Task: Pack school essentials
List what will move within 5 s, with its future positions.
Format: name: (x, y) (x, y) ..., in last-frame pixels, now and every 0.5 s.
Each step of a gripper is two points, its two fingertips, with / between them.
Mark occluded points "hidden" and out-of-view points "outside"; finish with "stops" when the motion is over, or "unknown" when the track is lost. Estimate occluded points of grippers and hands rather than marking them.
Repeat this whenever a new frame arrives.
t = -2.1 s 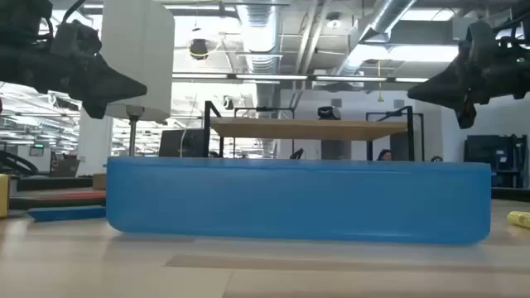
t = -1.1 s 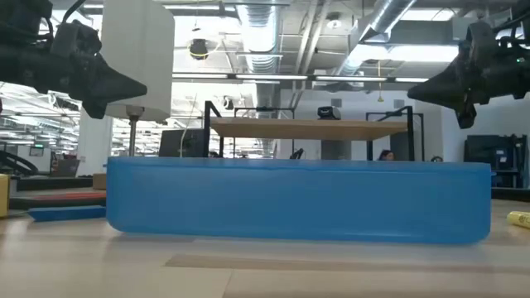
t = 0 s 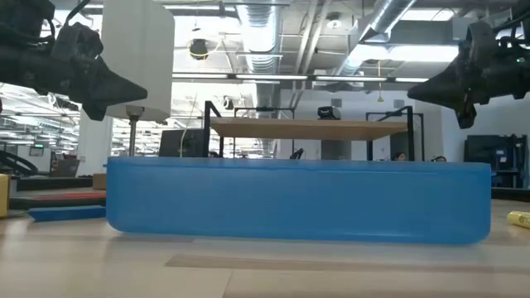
robot's right gripper: (409, 95)/(409, 98) (409, 95)/(409, 98) (409, 93)/(409, 96) (407, 82)/(407, 85) (408, 60)/(407, 64) (400, 23)/(399, 27) (387, 7)/(385, 12) (456, 40)/(450, 48) outside outside outside

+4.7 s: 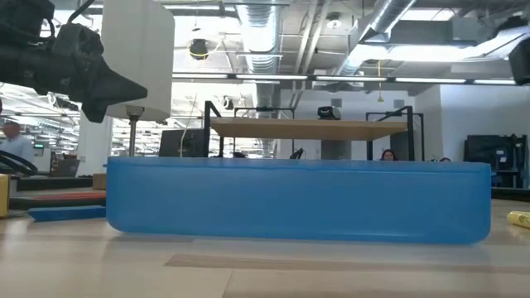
light teal pencil: hidden hidden hidden hidden hidden (333, 103) (310, 129) (291, 150) hidden hidden hidden
robot's right gripper: outside outside outside outside (366, 73)/(365, 74) (257, 87)/(258, 89) (241, 159)/(241, 161) (215, 146)/(217, 148) (213, 144)/(219, 151) (211, 95)/(213, 106) (244, 41)/(245, 57)

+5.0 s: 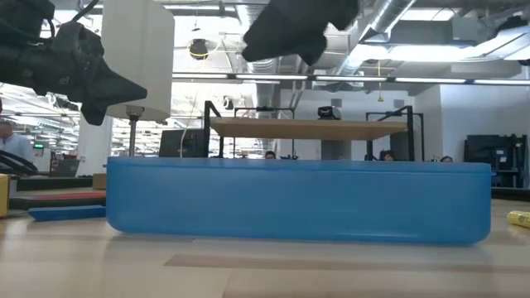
robot's left gripper: (145, 96)/(145, 96) (145, 96)/(145, 96) (143, 94)/(143, 94) (140, 90)/(140, 90) (138, 91)/(138, 91) (139, 91)/(139, 91) (139, 74)/(139, 74) (133, 65)/(133, 65) (126, 69)/(126, 69) (70, 78)/(58, 71) outside
robot's right gripper: (244, 41)/(245, 57) (236, 16)/(237, 33) (235, 12)/(235, 28) (234, 3)/(233, 21) (240, 20)/(239, 36) (306, 7)/(301, 24) outside outside outside outside outside

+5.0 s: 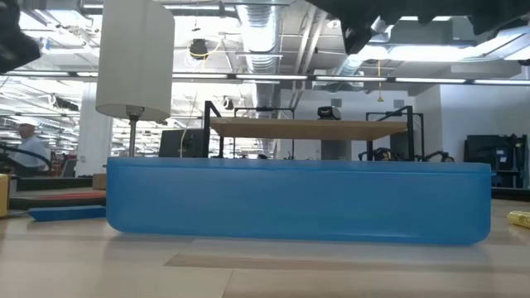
green sticky note pad: hidden hidden hidden hidden hidden hidden hidden (94, 30) (192, 96) (210, 154) (224, 201)
robot's left gripper: outside outside outside outside outside outside outside (98, 6)/(98, 6) (199, 97)/(199, 97) (236, 146)/(229, 141) (206, 55)/(194, 42)
robot's right gripper: outside outside outside outside outside outside outside outside outside outside/(302, 5) outside/(302, 8)

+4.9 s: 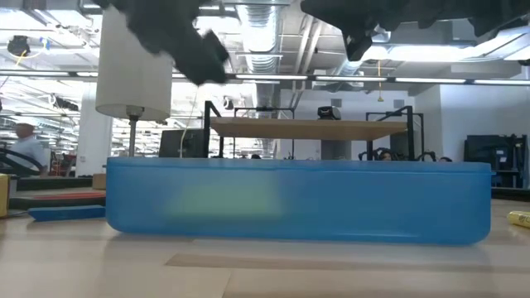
robot's left gripper: (221, 79)/(208, 67) (143, 78)/(134, 69) (123, 113)/(117, 107) (107, 133)/(101, 128) (74, 141)/(70, 137) (63, 157)/(58, 155) (92, 162)/(86, 162) (76, 197)/(66, 201) (91, 176)/(76, 181) (81, 180)/(69, 184) (79, 185)/(69, 190)
robot's right gripper: outside/(302, 6) outside/(302, 10) outside/(302, 15) (307, 2)/(303, 18) (305, 5)/(302, 21) stops

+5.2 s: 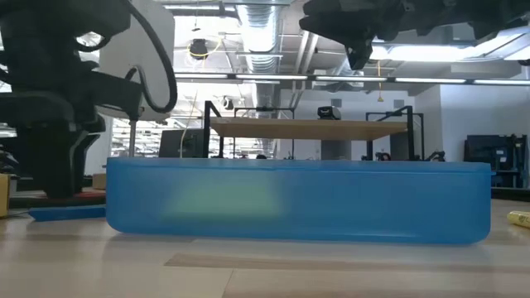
black and red scissors: (51, 200) (51, 200) (55, 199) (56, 199) (56, 199) (56, 199) (59, 199) (69, 193) (106, 170) (158, 138) (210, 106)
robot's left gripper: (75, 199)/(65, 206) (76, 205)/(66, 211) (79, 194)/(76, 196) (77, 179)/(77, 179) (94, 178)/(80, 182) (97, 201)/(84, 207) (94, 205)/(89, 207) (102, 193)/(99, 194) (99, 186)/(99, 187) (134, 143)/(133, 143) (247, 81)/(247, 81)
robot's right gripper: (304, 8)/(301, 24) (304, 10)/(301, 26) (304, 11)/(301, 26) (303, 12)/(300, 27) (302, 12)/(300, 28) (302, 15)/(300, 30) (302, 15)/(300, 30) (302, 15)/(300, 30) (302, 16)/(300, 31) (303, 16)/(301, 30) outside

